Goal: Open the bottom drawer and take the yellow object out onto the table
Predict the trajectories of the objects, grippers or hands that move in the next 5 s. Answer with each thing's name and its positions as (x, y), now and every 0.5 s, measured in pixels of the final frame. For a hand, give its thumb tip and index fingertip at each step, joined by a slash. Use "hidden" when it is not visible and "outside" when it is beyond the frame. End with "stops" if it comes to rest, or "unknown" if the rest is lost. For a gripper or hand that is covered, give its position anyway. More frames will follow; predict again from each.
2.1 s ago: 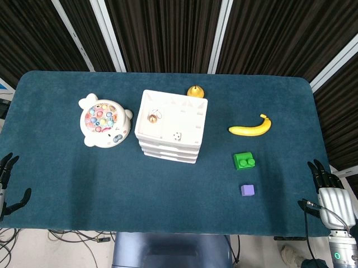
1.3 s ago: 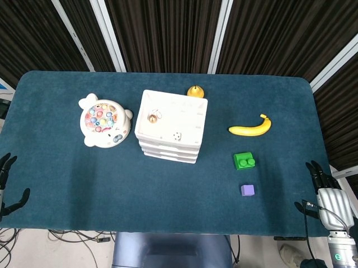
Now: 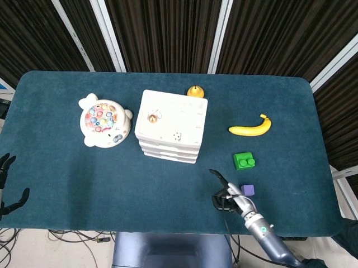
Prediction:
right robot hand: (214, 198)/(210, 170) (192, 190)/(186, 164) (178, 182)/(176, 157) (171, 180)/(169, 156) (169, 177)/(168, 154) (165, 175)/(163, 152) (162, 174)/(161, 152) (160, 174)/(159, 151) (159, 174)/(158, 151) (158, 177)/(157, 154) (156, 181)/(154, 158)

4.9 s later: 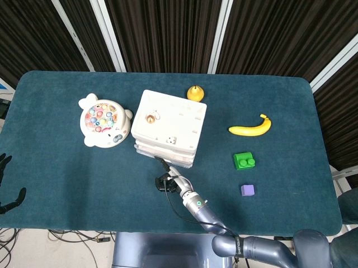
clear plastic drawer: (167, 147) (165, 151) (164, 154) (163, 156) (163, 156) (163, 156) (163, 156) (163, 156) (163, 157) (162, 159) (162, 162)
small yellow packet: hidden (168, 152) (168, 155) (167, 157) (167, 157) (167, 157) (167, 157) (167, 157) (167, 158) (166, 160) (165, 163)
red bottle cap: hidden (185, 159) (184, 162) (183, 165) (183, 165) (183, 165) (183, 165) (183, 165) (183, 165) (183, 168) (182, 172)
right robot hand: (157, 180)/(155, 157) (155, 185)/(152, 162) (156, 190)/(151, 167) (156, 194)/(150, 171) (157, 197)/(151, 171) (161, 197)/(156, 170) (164, 195)/(159, 169) (164, 193)/(160, 167) (164, 193)/(159, 168) (163, 194)/(157, 171) (163, 196)/(156, 175)

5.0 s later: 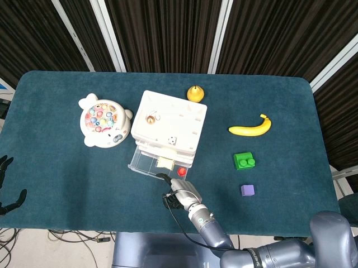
clear plastic drawer: (162, 162) (161, 165) (161, 167) stops
small yellow packet: (165, 163) (165, 166) (164, 169) stops
red bottle cap: (182, 172) (182, 174) (181, 176) (181, 178) (181, 178) (181, 179) (181, 180) (181, 180) hidden hidden hidden
right robot hand: (163, 196)/(156, 175) (164, 199)/(156, 179) (164, 202)/(156, 181) (164, 203)/(155, 183) (163, 206)/(156, 183) (163, 207)/(156, 183) (168, 199)/(161, 174) (173, 193)/(167, 170) (170, 188)/(166, 166) (168, 185)/(165, 163) (167, 185)/(164, 163)

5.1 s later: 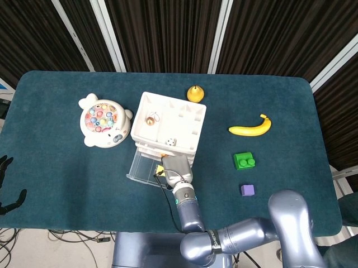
small yellow packet: (164, 171) (164, 171) (164, 171) hidden hidden (163, 174) (163, 175) (162, 177) (160, 177) (160, 176) (172, 176)
right robot hand: (167, 185)/(163, 163) (165, 183)/(162, 164) (163, 182)/(161, 164) (162, 181)/(159, 166) (162, 181)/(160, 167) (162, 181)/(161, 170) (162, 181)/(160, 172) (161, 182)/(160, 173) (161, 183)/(158, 173) (161, 183)/(158, 172) (174, 182)/(170, 170)

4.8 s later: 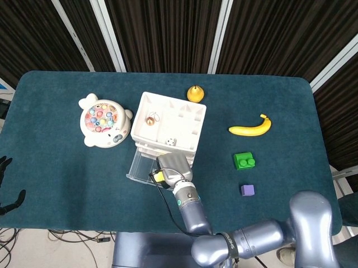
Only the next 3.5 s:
small yellow packet: (161, 176) (194, 175) (226, 176) (229, 175) (218, 177) stops
right robot hand: (163, 183)/(159, 171) (196, 181)/(192, 169) (228, 182)/(225, 170) (231, 181)/(229, 170) (221, 182)/(219, 171) (230, 180)/(229, 160) (250, 181)/(250, 149) (266, 183)/(267, 145)

